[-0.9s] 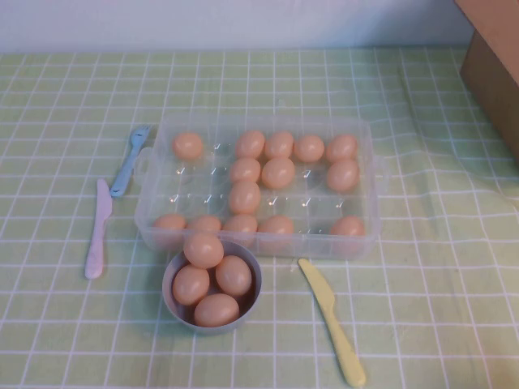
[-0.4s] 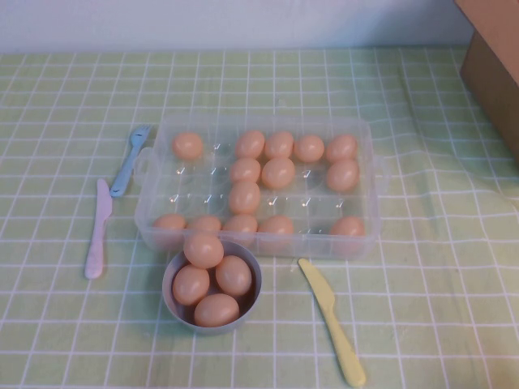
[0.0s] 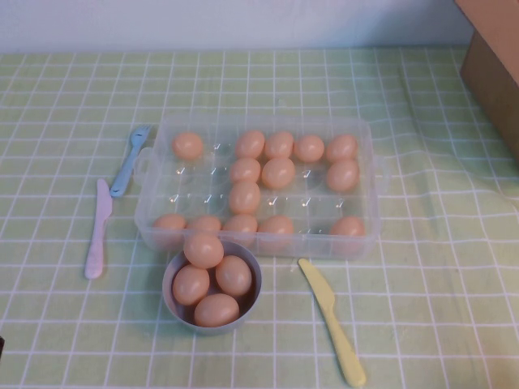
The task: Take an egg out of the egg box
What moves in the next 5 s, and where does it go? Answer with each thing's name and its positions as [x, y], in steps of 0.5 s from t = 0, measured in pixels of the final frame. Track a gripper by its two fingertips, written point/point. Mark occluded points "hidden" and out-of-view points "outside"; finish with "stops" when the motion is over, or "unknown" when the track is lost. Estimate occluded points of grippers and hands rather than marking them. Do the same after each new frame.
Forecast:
robot's left gripper: outside outside [20, 307]/[20, 307] [73, 230]/[73, 230] [167, 181]/[167, 181] [227, 175]/[235, 179] [225, 184]/[265, 199] [229, 193]/[267, 208] [235, 191]/[259, 201] [233, 191]/[260, 203] [236, 190]/[263, 202]

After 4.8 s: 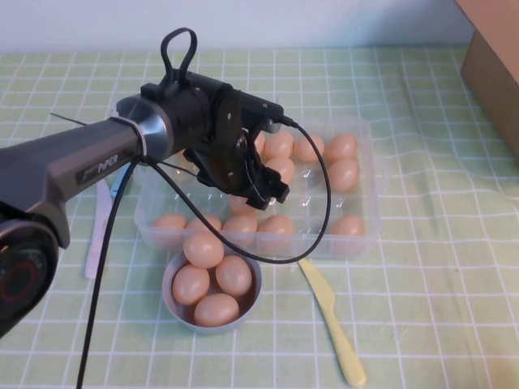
brown egg: [244, 198] [234, 182] [226, 169] hidden hidden hidden [238, 289] stops
robot's left gripper: [235, 190]/[263, 203] [232, 189]/[254, 201] [216, 167]/[241, 185] [206, 266]/[225, 292] [222, 267]/[241, 292] [223, 266]/[245, 296] [229, 256]/[255, 290] [235, 204]/[237, 206] [131, 233]/[131, 233] [112, 287]/[112, 287] [86, 274]/[86, 274]

